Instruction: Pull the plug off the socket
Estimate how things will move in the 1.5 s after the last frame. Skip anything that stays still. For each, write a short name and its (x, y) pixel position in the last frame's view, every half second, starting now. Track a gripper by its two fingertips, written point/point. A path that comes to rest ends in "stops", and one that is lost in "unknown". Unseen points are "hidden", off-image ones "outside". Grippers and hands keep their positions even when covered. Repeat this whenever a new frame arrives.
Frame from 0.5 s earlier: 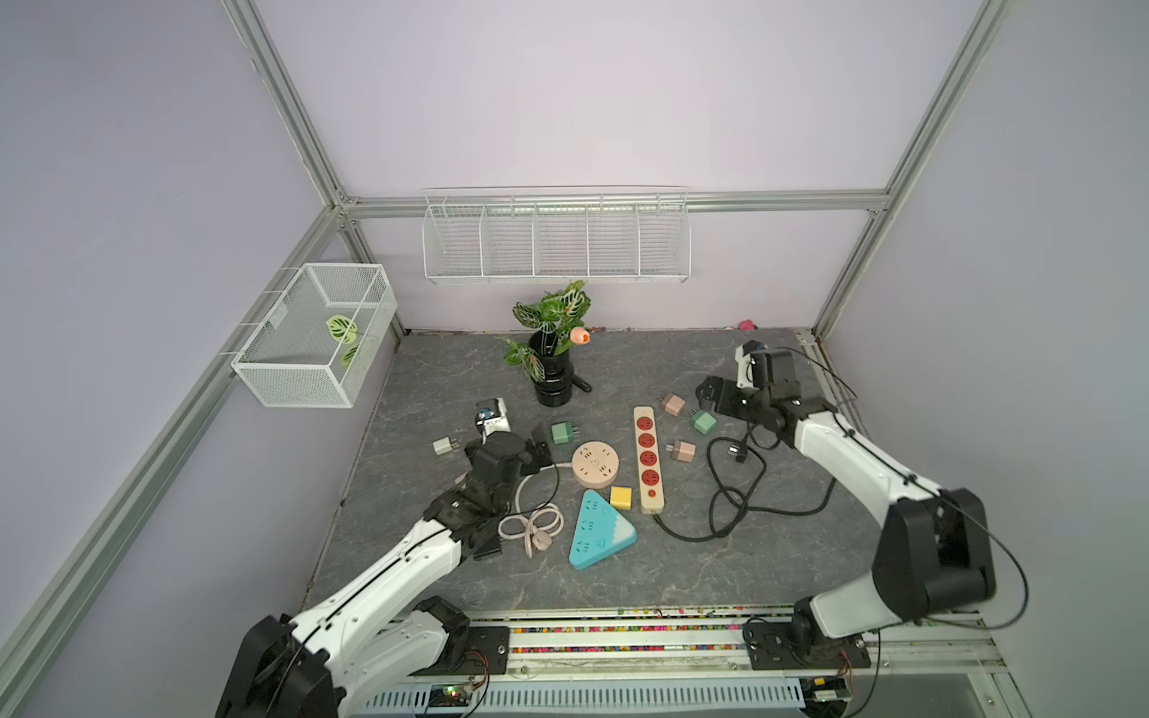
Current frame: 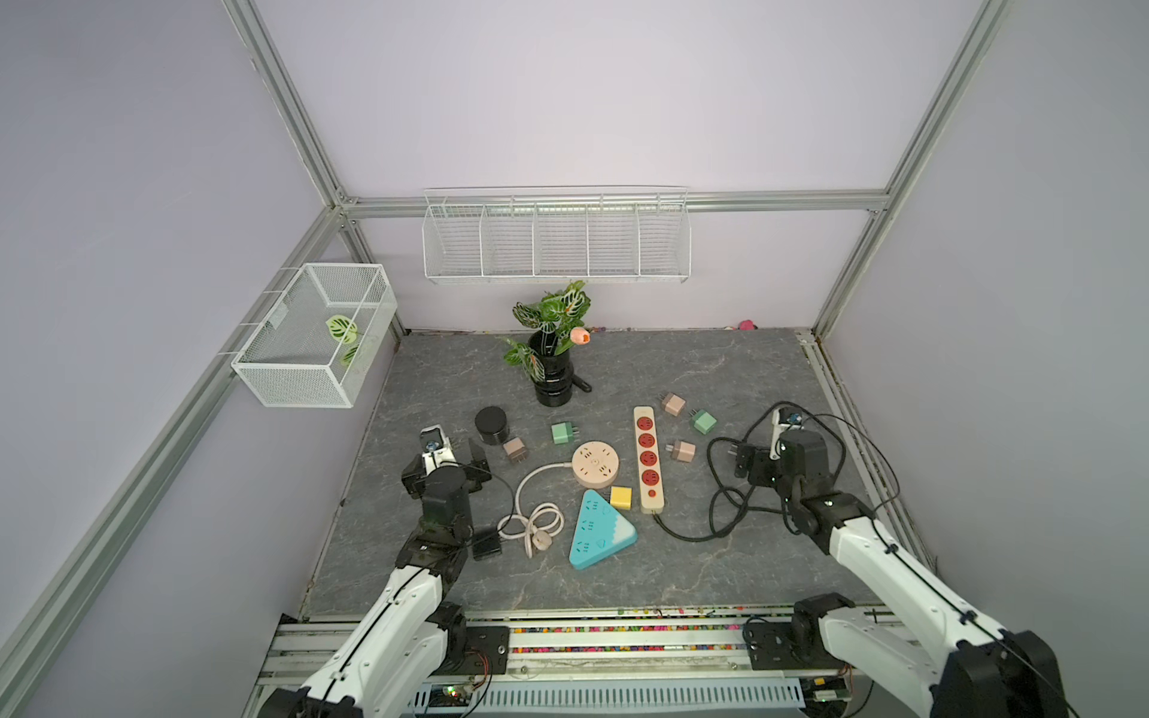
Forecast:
robot's left gripper: (421, 456)/(470, 441) (434, 441)/(479, 434) (440, 423)/(484, 419) (441, 424)/(484, 420)
robot's right gripper: (739, 446)/(786, 452) (732, 437)/(776, 433) stops

